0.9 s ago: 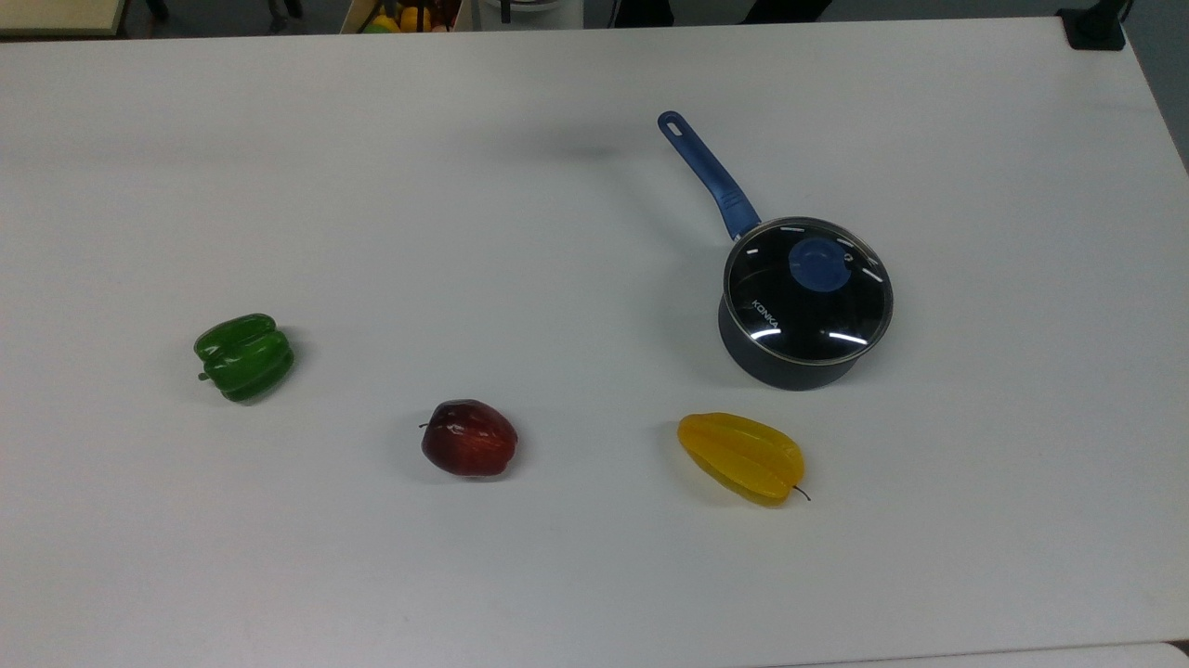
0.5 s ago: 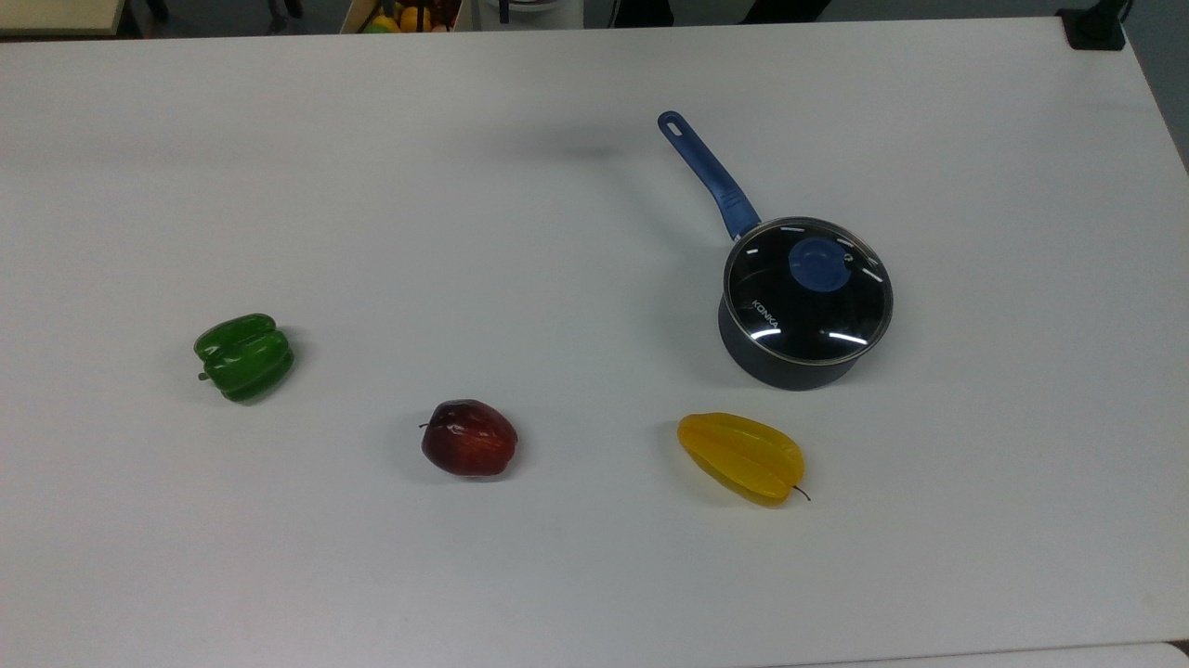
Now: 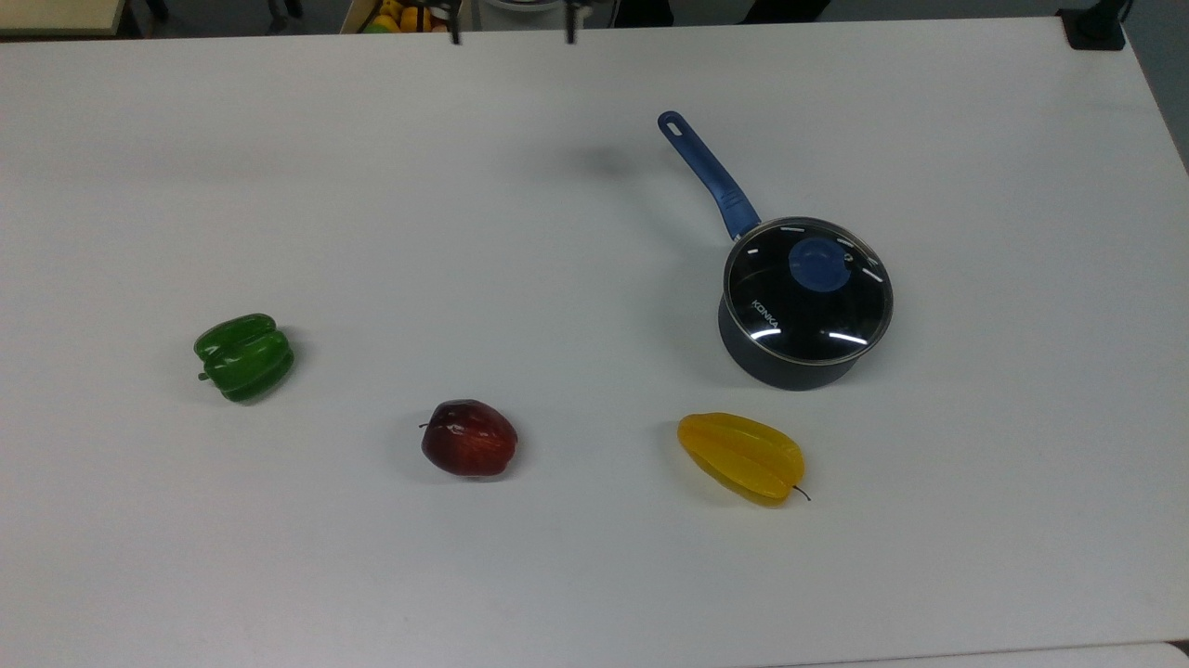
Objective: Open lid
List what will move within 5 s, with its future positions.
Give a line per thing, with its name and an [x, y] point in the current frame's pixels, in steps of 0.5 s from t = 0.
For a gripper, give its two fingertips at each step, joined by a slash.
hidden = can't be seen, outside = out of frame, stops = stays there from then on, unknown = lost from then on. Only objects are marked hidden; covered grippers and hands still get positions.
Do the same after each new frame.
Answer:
glass lid with blue knob: [808, 289] [808, 289] [808, 289] [808, 289] [808, 289] [807, 291] [803, 293] [804, 268] [640, 235] [454, 221] [417, 244]
gripper: [461, 38]/[565, 38] [684, 168]/[779, 164] [758, 245]/[848, 238] [765, 264]/[853, 258] [773, 265]/[859, 261] [780, 269]/[849, 266] [788, 271]/[844, 268] [795, 249]/[855, 246] [632, 210]/[693, 215] [412, 184]/[467, 190] [385, 216]/[437, 222]

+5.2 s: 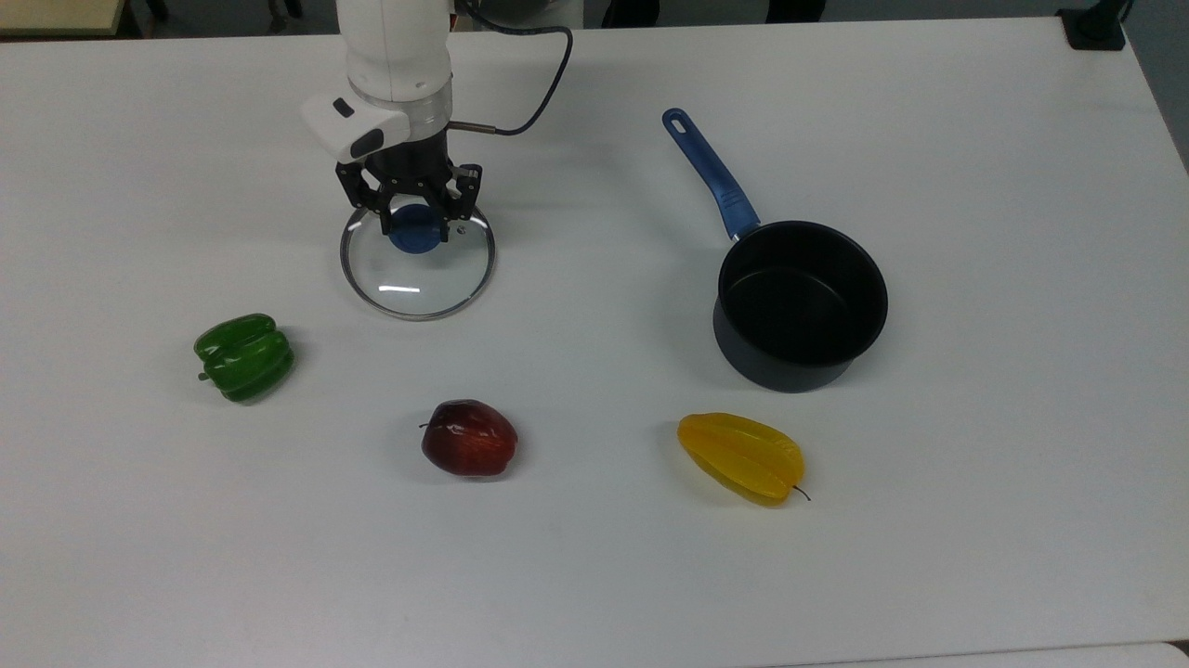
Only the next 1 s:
gripper: [390, 228]/[441, 234] [389, 227]/[452, 234] [387, 161]/[478, 170]

